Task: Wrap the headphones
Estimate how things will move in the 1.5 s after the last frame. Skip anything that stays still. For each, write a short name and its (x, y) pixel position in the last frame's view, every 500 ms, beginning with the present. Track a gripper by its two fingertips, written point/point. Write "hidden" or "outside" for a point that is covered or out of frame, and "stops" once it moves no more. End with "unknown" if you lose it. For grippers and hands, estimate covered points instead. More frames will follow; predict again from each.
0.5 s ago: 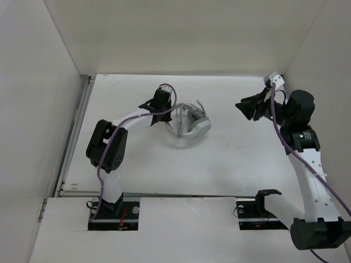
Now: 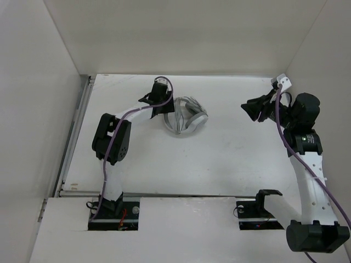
robot's left gripper: (163, 110)/(173, 109) (158, 103)/(170, 102) (95, 91)/(119, 90) (68, 121)/(92, 117)
robot's right gripper: (241, 104)/(247, 101) (243, 110)/(249, 106) (270, 112)/(291, 113) (288, 123)/(310, 130)

